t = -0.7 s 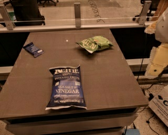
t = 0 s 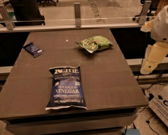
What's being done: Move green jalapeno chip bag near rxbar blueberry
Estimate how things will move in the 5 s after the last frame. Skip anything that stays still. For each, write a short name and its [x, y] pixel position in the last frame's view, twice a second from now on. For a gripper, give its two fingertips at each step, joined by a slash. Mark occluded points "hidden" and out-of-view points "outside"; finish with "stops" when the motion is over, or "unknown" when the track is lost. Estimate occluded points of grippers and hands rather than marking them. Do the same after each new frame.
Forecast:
green jalapeno chip bag: [95, 44] [95, 44] [95, 44] [95, 44] [95, 44] [95, 44] [94, 42] [94, 42] [93, 42] [92, 41] [86, 32]
robot gripper: [144, 73]/[141, 29] [132, 66]/[131, 28] [121, 60]/[121, 27] [111, 56]/[111, 27] [104, 57]/[104, 30] [99, 53]/[100, 32] [97, 47]/[96, 37] [97, 45]/[96, 39] [97, 44]/[96, 39] [96, 42]/[95, 37] [90, 33]/[89, 28]

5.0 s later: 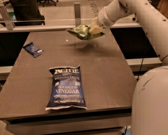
green jalapeno chip bag: [86, 32] [75, 29] [67, 30] [59, 33] [55, 35] [53, 38] [50, 41] stops
robot gripper: [90, 33]/[89, 28] [80, 29]/[79, 25] [72, 30]/[71, 26] [65, 33]/[64, 28] [60, 36]/[59, 31] [57, 39]/[56, 34] [54, 42]/[54, 37] [53, 43]/[53, 38] [53, 44]/[52, 39] [53, 51]/[53, 34] [57, 52]/[59, 28]

